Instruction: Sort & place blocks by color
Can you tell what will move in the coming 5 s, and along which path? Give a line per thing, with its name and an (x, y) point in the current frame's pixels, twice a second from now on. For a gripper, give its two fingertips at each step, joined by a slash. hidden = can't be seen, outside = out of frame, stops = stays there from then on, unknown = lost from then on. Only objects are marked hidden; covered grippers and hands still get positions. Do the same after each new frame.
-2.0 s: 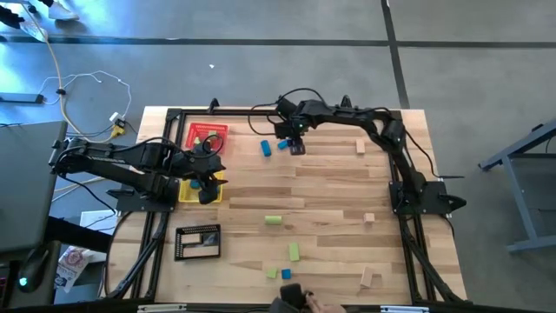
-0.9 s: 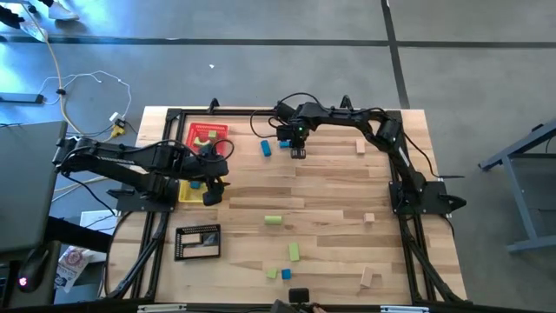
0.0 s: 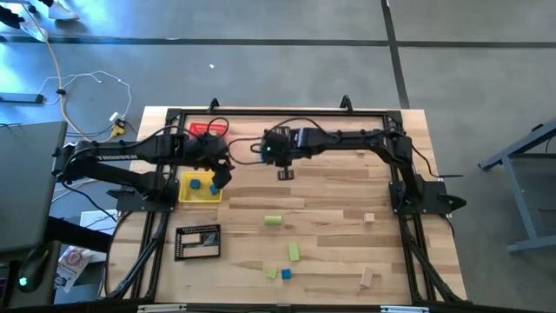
long thin blue block: hidden (247, 157) (245, 157) (242, 156) (242, 156) (242, 156) (241, 155) (237, 158) (219, 170) hidden hidden
robot's left gripper: (229, 158)/(234, 167) (235, 157)/(240, 165) (239, 154)/(244, 162) (242, 154)/(244, 159) (242, 154)/(244, 159) (243, 154)/(246, 160) (244, 155)/(245, 157) (239, 157)/(240, 160) (218, 170)/(219, 172) (205, 181)/(206, 183) (205, 184)/(206, 186)
robot's right gripper: (275, 157)/(275, 154) (256, 157)/(256, 154) (249, 158)/(249, 155) (249, 158)/(249, 155) (249, 158)/(249, 155) (248, 156)/(248, 153) (248, 155)/(248, 153) (248, 158)/(249, 151) (253, 156)/(255, 148) (266, 144)/(268, 137) (278, 141)/(280, 134)

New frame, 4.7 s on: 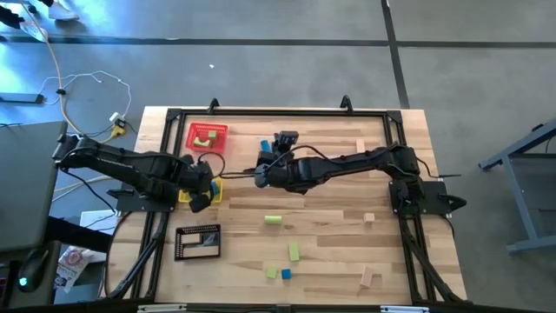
green cylinder block: (273, 220) (273, 220) (273, 220) (273, 220) hidden hidden hidden hidden hidden hidden (231, 188)
robot's left gripper: (204, 185)/(205, 188) (206, 182)/(207, 185) (204, 184)/(207, 190) (204, 183)/(208, 192) (208, 184)/(212, 192) (213, 185)/(217, 193) (215, 185)/(218, 193) (217, 184)/(218, 193) (229, 184)/(229, 194) (235, 183)/(235, 193) (236, 186)/(236, 191)
robot's right gripper: (273, 141)/(276, 135) (279, 144)/(281, 138) (276, 183)/(278, 175) (276, 203)/(277, 196) (273, 219)/(273, 211) (275, 224)/(275, 216) (275, 226)/(275, 219) (269, 210)/(269, 205) (252, 194)/(252, 189) (243, 190)/(243, 186) (243, 191)/(243, 186)

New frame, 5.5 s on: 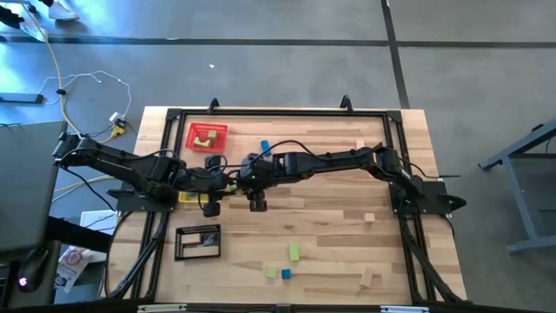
green cylinder block: (231, 188) (228, 158) (220, 140) (215, 130) hidden hidden hidden hidden hidden hidden hidden
robot's left gripper: (235, 186)/(235, 191) (222, 158)/(224, 163) (208, 136)/(212, 140) (208, 133)/(213, 135) (212, 135)/(218, 138) (211, 134)/(219, 139) (218, 137)/(224, 142) stops
robot's right gripper: (243, 192)/(242, 182) (255, 187)/(256, 176) (259, 189)/(260, 177) (268, 189)/(269, 178) (293, 186)/(296, 175) (304, 177)/(308, 167) (317, 163)/(321, 153) (339, 152)/(343, 142) (355, 148)/(362, 141) (351, 148)/(361, 144) (357, 148)/(367, 146)

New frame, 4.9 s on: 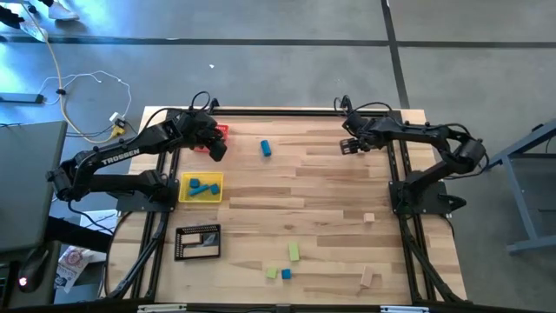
plain wooden block: (361, 146) (361, 146) hidden hidden (293, 166) (287, 163) (275, 163) (260, 170) (256, 171) (251, 174) (234, 187)
robot's left gripper: (218, 135)/(224, 140) (218, 135)/(224, 140) (218, 135)/(224, 140) (218, 135)/(224, 141) (221, 137)/(227, 144) (243, 147)/(245, 156) (253, 158)/(253, 170) (258, 165)/(258, 177) (259, 166)/(259, 175) (257, 169)/(257, 175) (238, 194)/(237, 200)
robot's right gripper: (355, 147)/(365, 145) (358, 149)/(366, 148) (350, 153)/(353, 153) (313, 164)/(316, 163) (293, 172)/(295, 170) (286, 171)/(287, 168) (276, 170)/(277, 165) (260, 176)/(261, 171) (257, 178)/(258, 173) (258, 182)/(260, 173) (259, 178)/(261, 168)

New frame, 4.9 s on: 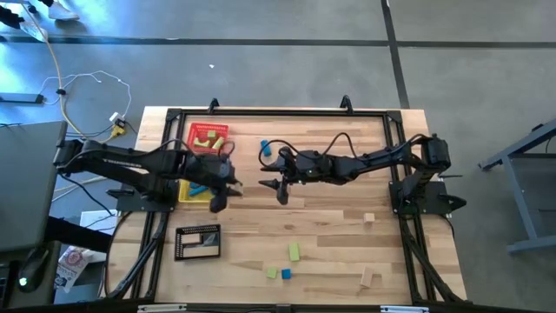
plain wooden block: (234, 187) hidden hidden hidden (209, 237) stops
robot's left gripper: (242, 187)/(242, 192) (219, 213)/(218, 219) (208, 228)/(206, 234) (208, 232)/(206, 239) (209, 231)/(206, 240) (211, 229)/(206, 240) (219, 227)/(213, 239) (232, 194)/(230, 206) (235, 174)/(235, 186) stops
robot's right gripper: (259, 181)/(261, 171) (260, 171)/(264, 162) (261, 146)/(266, 138) (257, 132)/(264, 125) (259, 134)/(266, 129) (261, 132)/(268, 127) (261, 139)/(268, 135) (261, 142)/(268, 137) (263, 147)/(270, 143) (265, 153)/(272, 149) (268, 154)/(271, 151)

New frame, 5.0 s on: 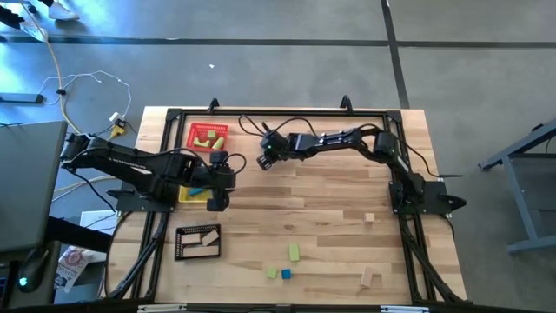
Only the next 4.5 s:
blue cylinder block: hidden (264, 157) (258, 174) (251, 185) (249, 188) (248, 190) hidden hidden hidden hidden
robot's left gripper: (235, 177)/(235, 189) (233, 173)/(232, 185) (236, 174)/(235, 186) (243, 180)/(241, 192) (244, 179)/(243, 191) (245, 183)/(244, 193) (240, 186)/(239, 192) (213, 184)/(213, 191) (200, 181)/(201, 187) (202, 182)/(203, 191)
robot's right gripper: (268, 154)/(271, 151) (266, 164)/(269, 161) (261, 182)/(263, 178) (255, 190)/(256, 186) (253, 197)/(253, 192) (250, 197)/(250, 192) (251, 198)/(252, 190) (253, 199)/(255, 191) (267, 202)/(269, 195) (292, 214)/(295, 206)

